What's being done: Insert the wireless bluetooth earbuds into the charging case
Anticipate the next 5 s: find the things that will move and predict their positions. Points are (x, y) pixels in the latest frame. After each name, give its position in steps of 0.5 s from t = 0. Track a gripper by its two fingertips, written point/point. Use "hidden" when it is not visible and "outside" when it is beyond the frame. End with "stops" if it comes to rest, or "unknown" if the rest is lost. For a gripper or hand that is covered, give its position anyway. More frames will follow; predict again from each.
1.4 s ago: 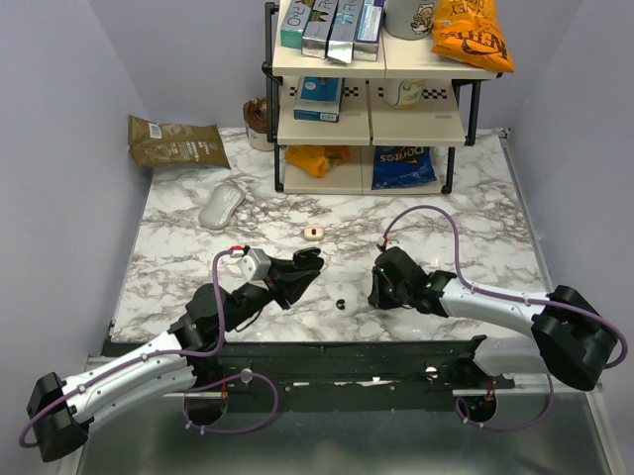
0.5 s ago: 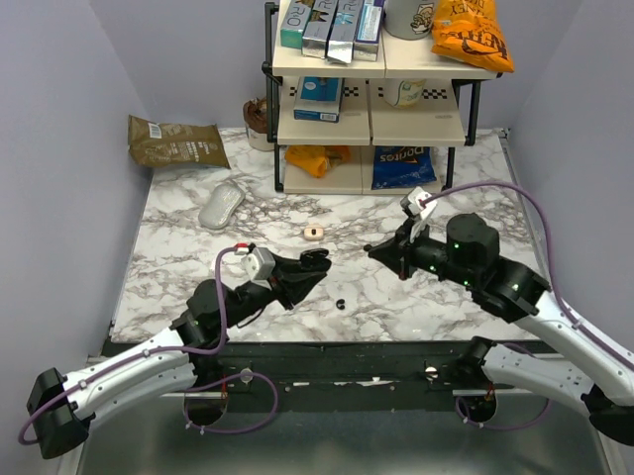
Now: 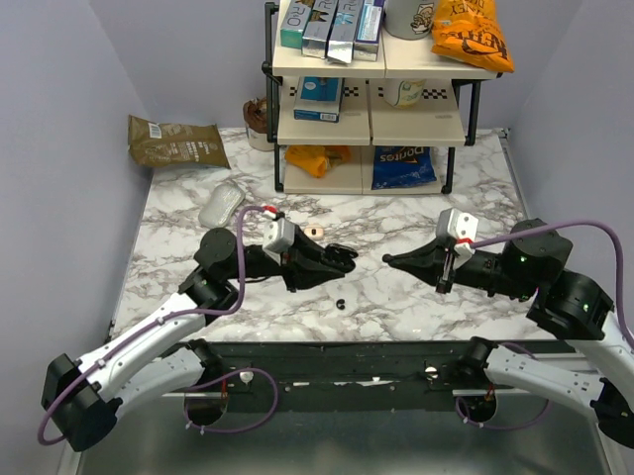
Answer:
black charging case: (340, 257) (342, 263) (344, 269) (346, 274) (344, 275) (344, 275) (343, 273) (343, 272) (341, 274) (321, 266) (307, 269)
black earbud: (386, 258) (377, 267) (367, 275) (358, 283) (354, 282) (351, 282) (350, 280) (349, 279) (347, 280) (328, 271) (314, 274)
robot's left gripper: (345, 263)/(345, 273) (352, 277)/(350, 286) (350, 281)/(348, 290) (349, 281)/(347, 291) (349, 283)/(346, 292) (349, 283)/(346, 292) (349, 282)/(346, 291) (349, 280)/(346, 290) (347, 279)/(345, 289) (328, 269)/(329, 279) (313, 273)/(316, 283)
robot's right gripper: (390, 259)/(390, 259) (368, 279)/(368, 279) (362, 284)/(362, 284) (359, 284)/(359, 284) (355, 281)/(355, 281) (353, 281)/(353, 281) (353, 281)/(353, 279) (354, 280)/(355, 272) (373, 274)/(379, 252) (350, 294)/(359, 285) (331, 305)/(341, 299)

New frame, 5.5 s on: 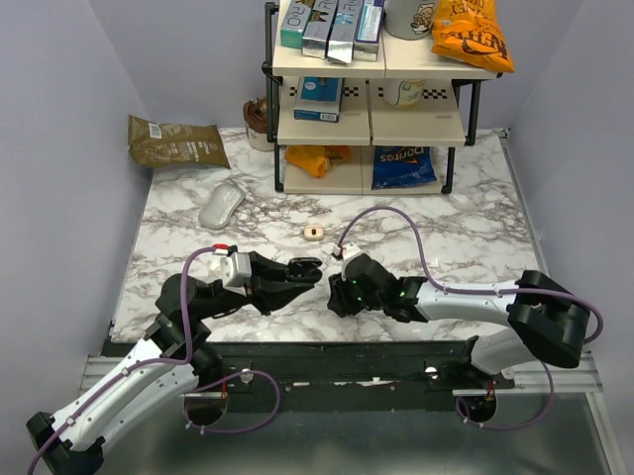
black earbud: hidden hidden hidden (337, 305) (359, 287) (364, 267) hidden (365, 267) stops
robot's right gripper: (328, 304)/(338, 298) (335, 306)/(345, 301) (333, 307)/(344, 302) (336, 305)/(340, 304) (360, 288)/(361, 288) (362, 263)/(366, 268) (354, 259)/(365, 265) (379, 255)/(379, 255) (376, 249)/(376, 249) (370, 260)/(370, 260) (370, 267)/(370, 267)

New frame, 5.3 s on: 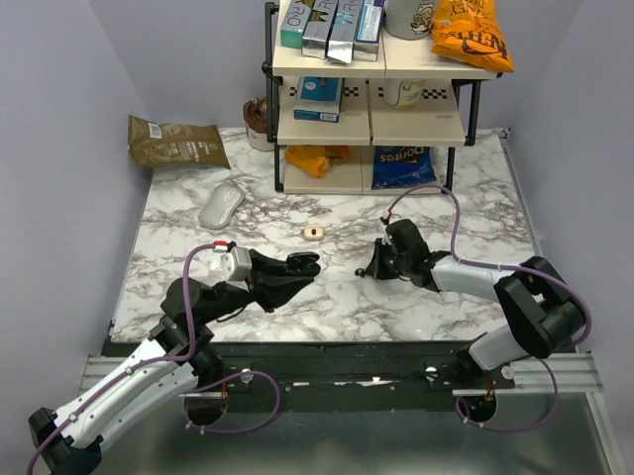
black charging case: (303, 264) (303, 264) (304, 265) (304, 265) (305, 265) (305, 266) (305, 264) (314, 248) (333, 227) (345, 216) (347, 216)
black earbud: (310, 268) (310, 268) (311, 269) (311, 269) (312, 269) (312, 270) (312, 268) (321, 252) (341, 230) hidden hidden
black earbud: (360, 272) (357, 274) (357, 272) (358, 271) (358, 271) (357, 272) (357, 259) (366, 237) (371, 226) (363, 221) (350, 220)
robot's left gripper: (311, 268)/(314, 277) (311, 269)/(314, 278) (311, 269)/(314, 277) (312, 270)/(315, 278) (312, 270)/(315, 278) (312, 270)/(316, 278) (313, 270)/(316, 279) (318, 256)/(322, 264) (340, 222)/(345, 230) (353, 217)/(358, 225) (354, 217)/(359, 225)
robot's right gripper: (367, 271)/(367, 271) (367, 272)/(367, 272) (358, 251)/(365, 249) (353, 260)/(360, 258) (357, 269)/(363, 267) (358, 271)/(361, 270) (359, 265)/(361, 264) (370, 228)/(371, 227) (380, 224)/(381, 223) (367, 212)/(367, 212) (354, 216)/(355, 216)

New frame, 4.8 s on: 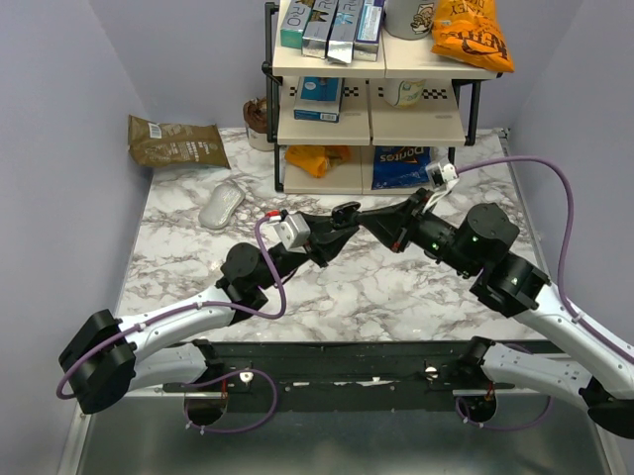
robot's right gripper: (359, 214)/(360, 214) (353, 215)/(354, 214) (350, 212)/(350, 212) (351, 213)/(351, 213) (349, 213)/(349, 213) (349, 212)/(349, 211) (337, 216)/(341, 213) (338, 219)/(341, 216) (340, 219)/(341, 218) stops

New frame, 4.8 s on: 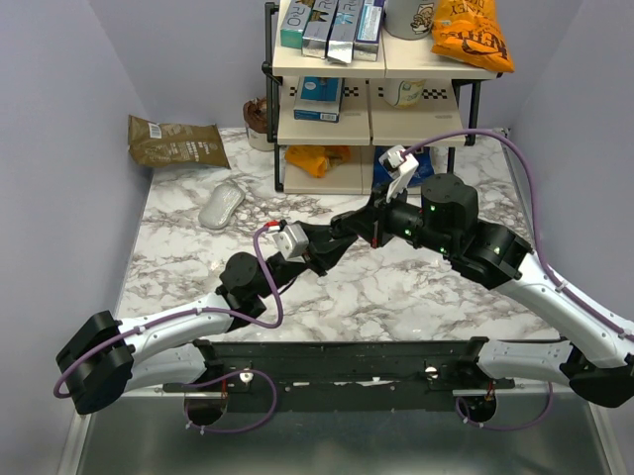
black charging case: (345, 224) (346, 224) (344, 223) (343, 223) (344, 225) (344, 225) (345, 226) (346, 223) (348, 219) (341, 227) (347, 241)
black earbud: hidden hidden hidden hidden hidden hidden hidden hidden hidden (349, 230) (355, 245)
black earbud: hidden hidden hidden hidden hidden hidden hidden hidden hidden (337, 232) (342, 245)
robot's left gripper: (352, 225)/(357, 233) (352, 224)/(357, 232) (351, 222)/(356, 230) (352, 226)/(357, 235) (352, 226)/(357, 234) (351, 226)/(356, 234) (351, 226)/(357, 234) (353, 224)/(359, 232) (355, 220)/(361, 228) (349, 228)/(353, 237) (359, 259)/(359, 268)
robot's right gripper: (343, 220)/(343, 220) (347, 223)/(347, 223) (348, 230)/(354, 225) (343, 226)/(349, 220) (340, 226)/(348, 221) (342, 222)/(343, 222) (345, 220)/(345, 220) (352, 219)/(352, 219) (352, 216)/(352, 216) (374, 204)/(381, 200) (361, 208)/(371, 201)

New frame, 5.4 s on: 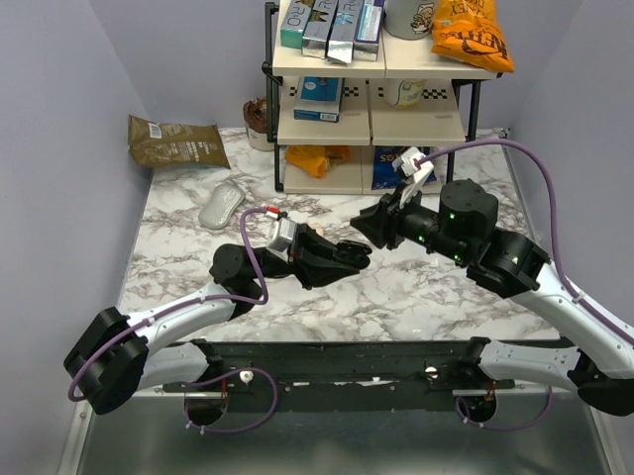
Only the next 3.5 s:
black charging case: (353, 253) (350, 248) (356, 234) (355, 230) (344, 233) stops
robot's left gripper: (360, 258)/(359, 268) (357, 248)/(358, 258) (358, 234)/(362, 239) (358, 231)/(364, 231) (347, 234)/(353, 234) (340, 236)/(351, 237) (320, 227)/(333, 228) (261, 230)/(292, 223)
robot's right gripper: (351, 220)/(359, 213) (345, 233)/(350, 227) (374, 224)/(387, 218) (384, 240)/(397, 236) stops

